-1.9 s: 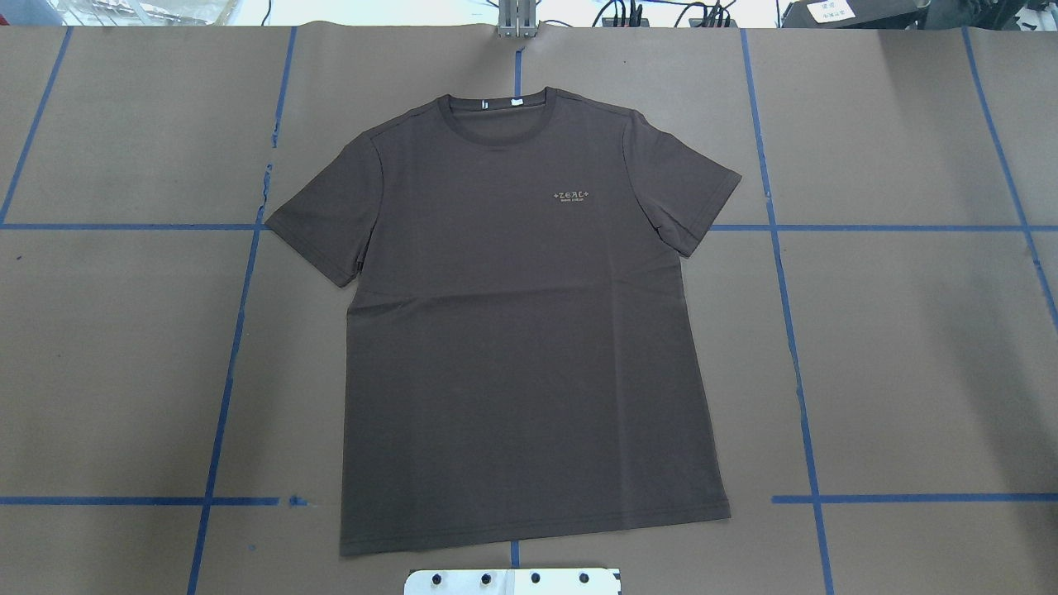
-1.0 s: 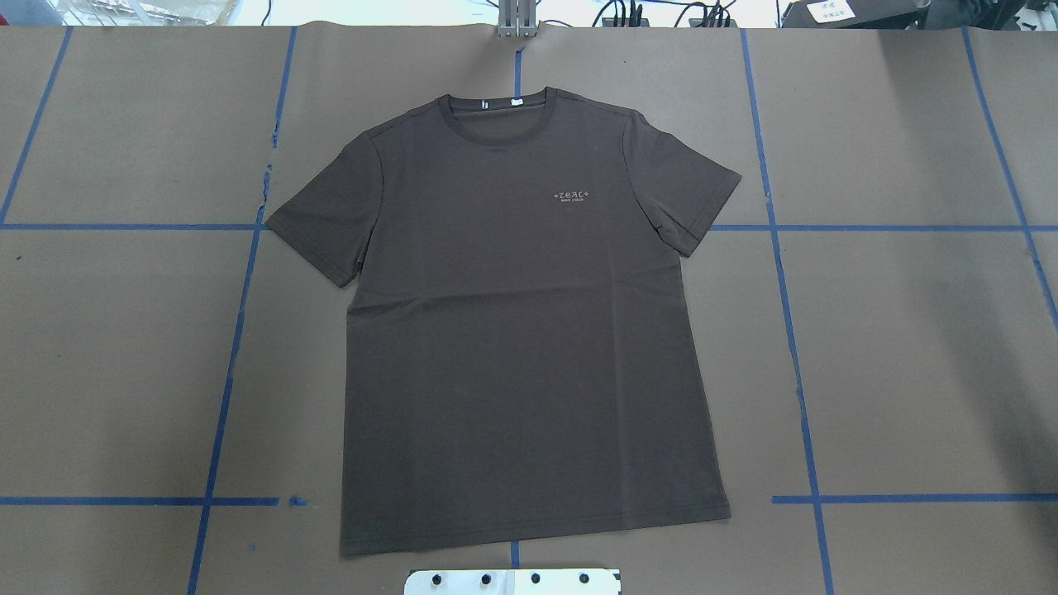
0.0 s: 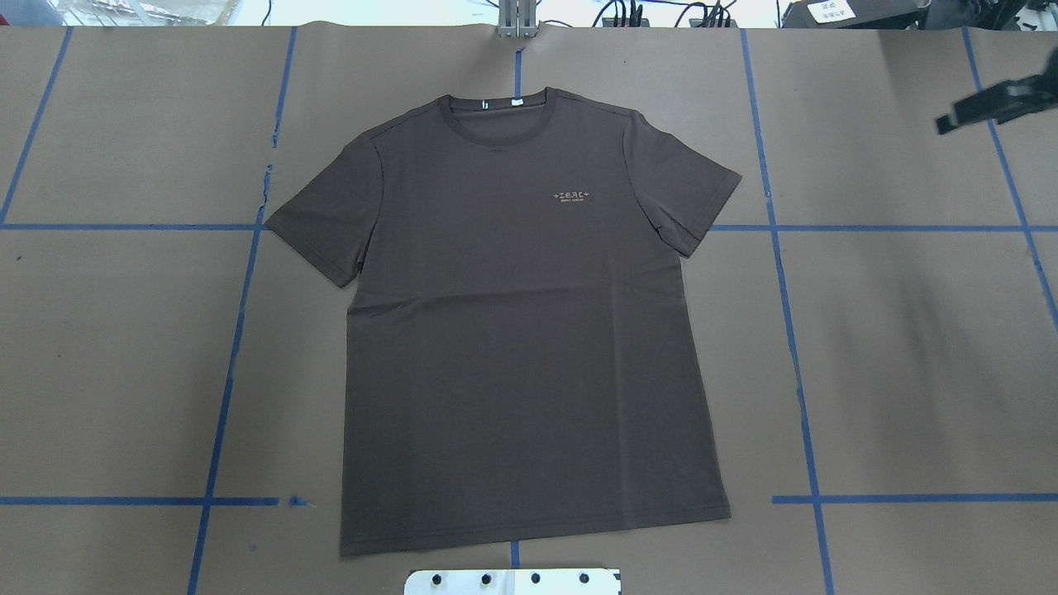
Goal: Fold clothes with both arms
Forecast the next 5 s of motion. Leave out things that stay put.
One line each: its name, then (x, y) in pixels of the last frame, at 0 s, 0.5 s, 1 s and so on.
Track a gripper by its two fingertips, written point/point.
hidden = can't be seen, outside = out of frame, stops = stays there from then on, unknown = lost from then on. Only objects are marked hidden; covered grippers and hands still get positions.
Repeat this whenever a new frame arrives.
robot's right gripper: (942, 128)/(997, 118) (777, 106)/(831, 107) (710, 134)/(756, 138) (700, 160)/(745, 163) (701, 165)/(746, 168) (701, 169)/(746, 171) (702, 170)/(747, 173) (706, 170)/(741, 173) (714, 169)/(716, 169) (694, 155)/(695, 155) (624, 148)/(625, 148)

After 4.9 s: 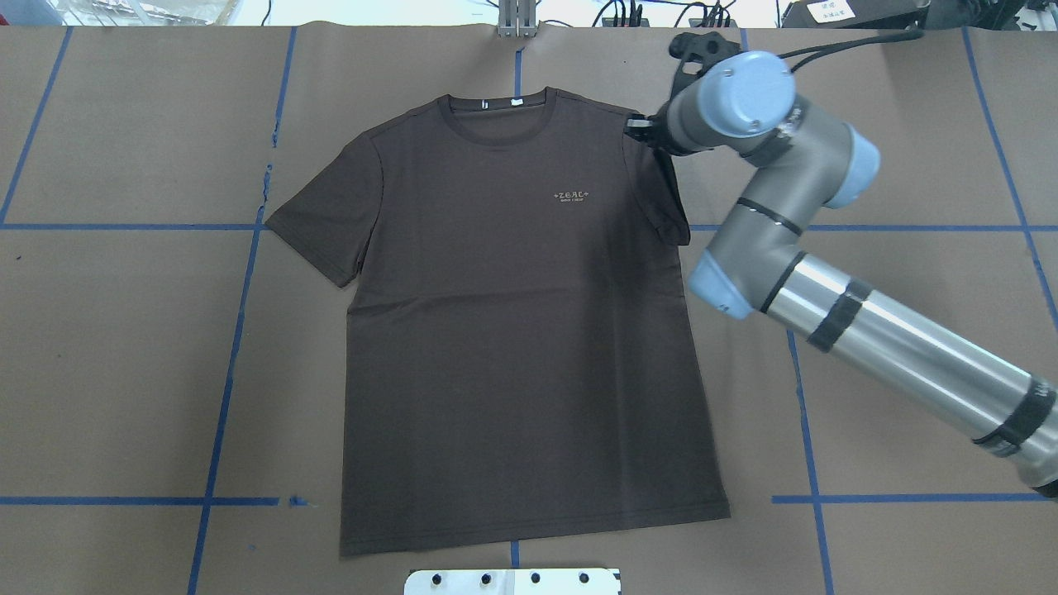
robot's left gripper: outside outside outside (81, 127)/(129, 159) (202, 168)/(249, 178) (233, 188)/(253, 190) (255, 194)/(272, 195) (266, 207)/(284, 208) (266, 211)/(283, 212) stops
robot's right gripper: (635, 145)/(635, 145) (610, 156)/(611, 156) (603, 145)/(632, 148) (657, 112)/(718, 113) (723, 100)/(784, 100) (730, 101)/(791, 100) (732, 103)/(793, 102) stops

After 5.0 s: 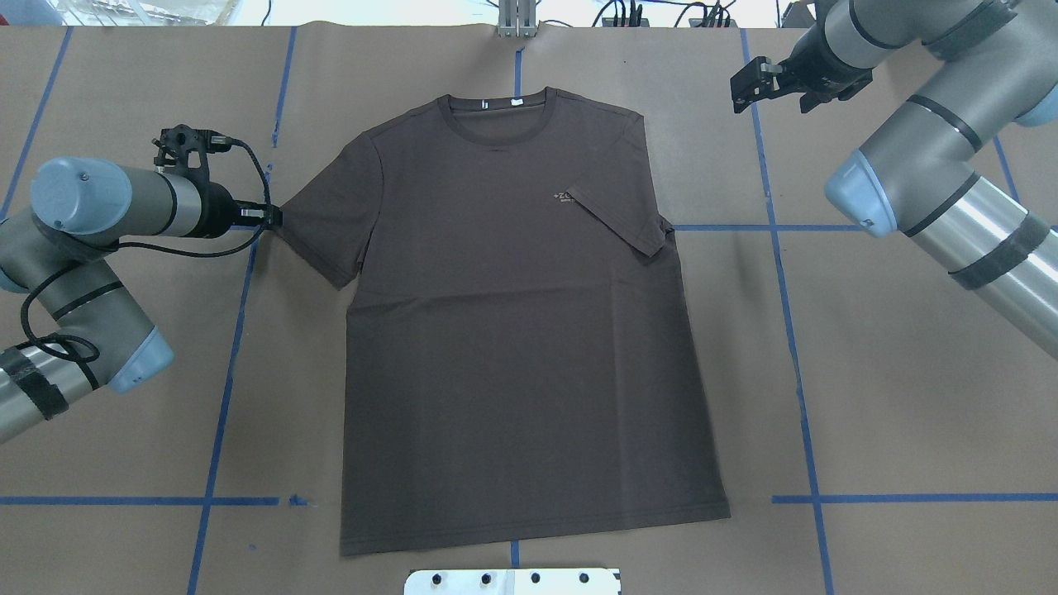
robot's left gripper: (265, 217)/(283, 218) (273, 218)/(278, 218) (288, 210)/(289, 211) (348, 197)/(349, 197) (400, 189)/(401, 189) (413, 183)/(416, 183) (395, 185)/(445, 187) (377, 258)/(436, 267) (363, 377)/(426, 381) (348, 495)/(389, 493) (334, 541)/(369, 537)
robot's right gripper: (738, 108)/(799, 107) (739, 109)/(800, 109) (738, 109)/(800, 108) (737, 108)/(799, 107) (734, 111)/(796, 110) (733, 112)/(794, 111) (728, 122)/(790, 122) (709, 220)/(773, 225) (715, 332)/(781, 344) (722, 409)/(786, 422) (721, 418)/(787, 431)

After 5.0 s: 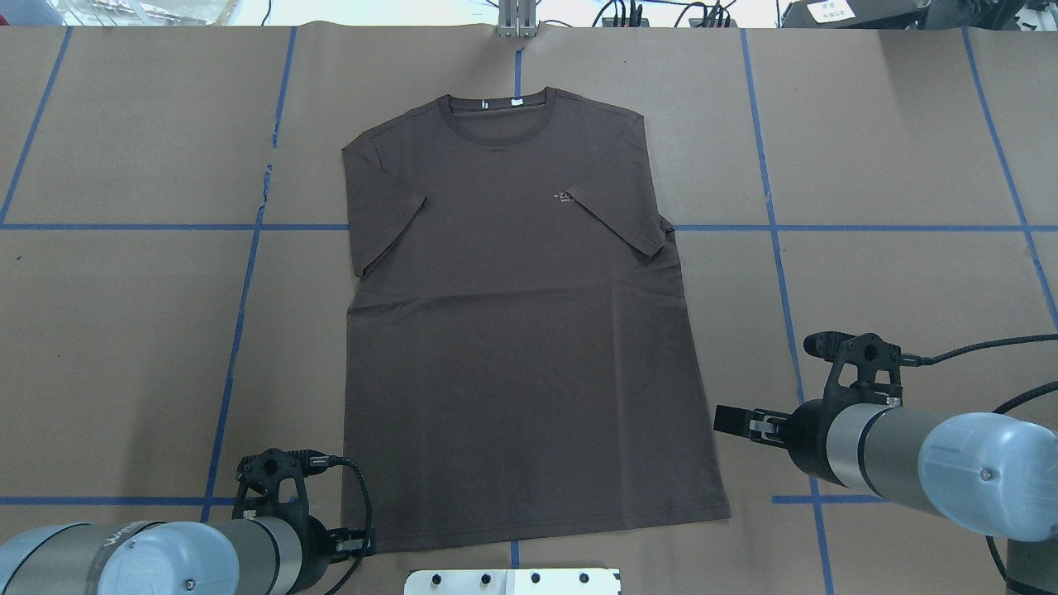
robot's left gripper: (333, 541)/(369, 538) (333, 551)/(366, 548) (340, 565)/(366, 562) (356, 563)/(356, 563) (348, 558)/(366, 556) (336, 559)/(371, 555) (338, 553)/(370, 549) (336, 547)/(368, 544) (337, 548)/(367, 544) (353, 546)/(354, 546) (355, 545)/(356, 545)

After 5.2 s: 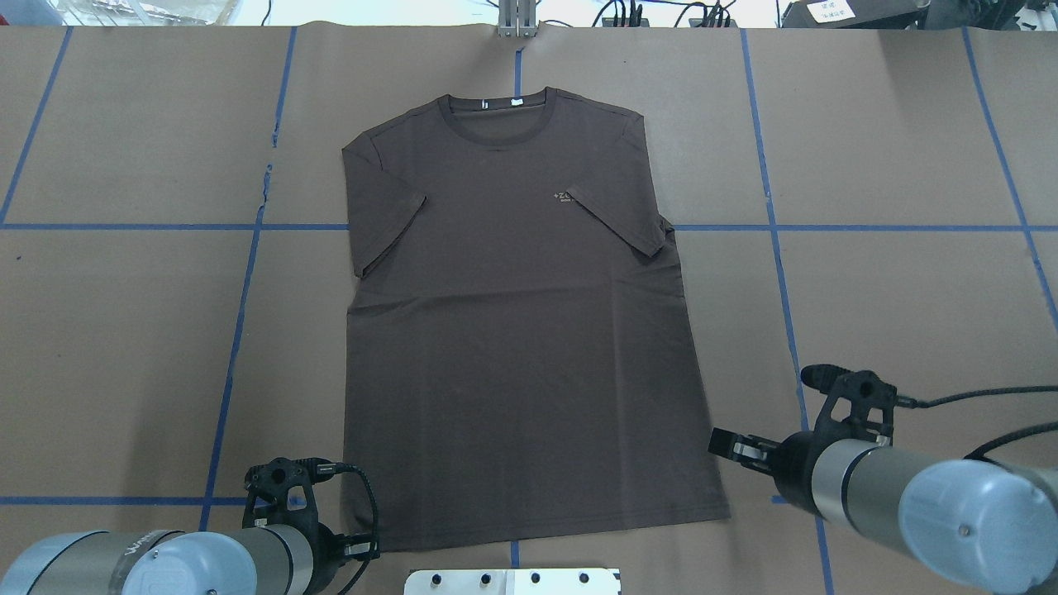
dark brown T-shirt: (519, 327) (519, 327) (519, 327) (519, 327) (519, 327) (519, 327) (519, 327) (519, 327) (519, 330) (523, 382) (523, 356)
robot's left gripper: (356, 544)/(357, 544) (358, 533)/(359, 532) (358, 526)/(359, 525) (359, 526)/(360, 526) (358, 525)/(359, 525) (358, 524)/(359, 524) (359, 524)/(360, 523) (358, 523)/(360, 523) (348, 527)/(349, 526) (287, 570)/(289, 569) (310, 478)/(311, 478)
robot's right gripper: (716, 439)/(770, 455) (706, 477)/(759, 491) (706, 496)/(750, 505) (707, 502)/(749, 510) (701, 504)/(742, 512) (697, 503)/(737, 512) (700, 503)/(734, 510) (715, 504)/(717, 505) (717, 505)/(719, 505) (764, 542)/(766, 542) (749, 459)/(751, 460)

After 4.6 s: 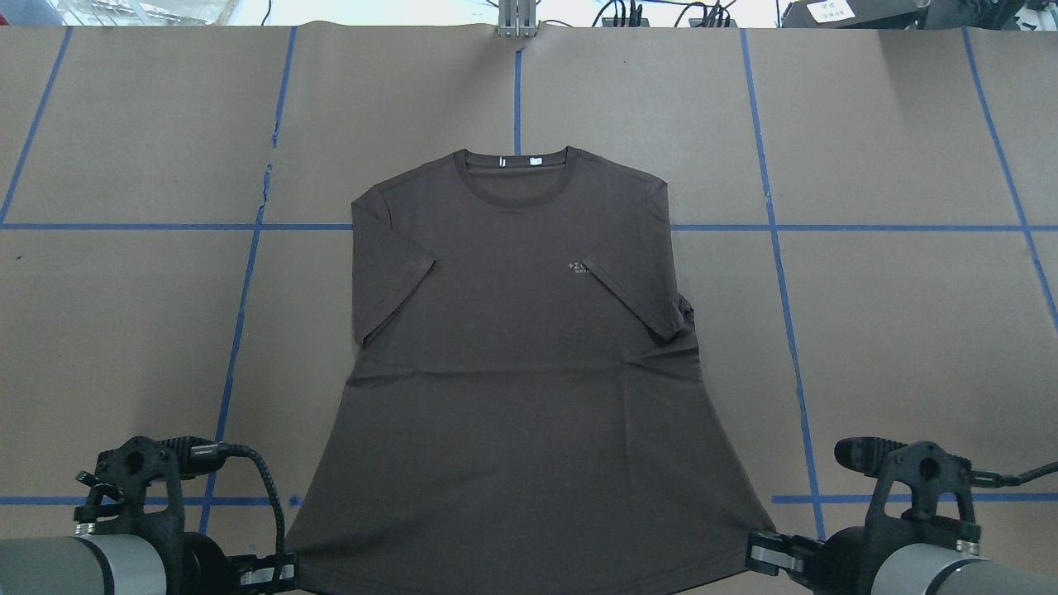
dark brown T-shirt: (524, 397) (523, 343) (522, 293) (521, 283) stops
robot's left gripper: (283, 568)/(284, 568) (317, 430)/(319, 430) (313, 281)/(314, 281) (329, 217)/(330, 217) (349, 208)/(350, 207) (353, 210)/(355, 210) (353, 205)/(367, 206) (309, 230)/(367, 238) (294, 314)/(350, 319) (331, 359)/(353, 359) (341, 378)/(363, 378)
robot's right gripper: (768, 537)/(770, 538) (739, 418)/(741, 419) (731, 277)/(733, 277) (695, 198)/(696, 199) (668, 175)/(670, 176) (676, 185)/(677, 186) (668, 189)/(682, 194) (648, 176)/(706, 186) (651, 174)/(712, 182) stops

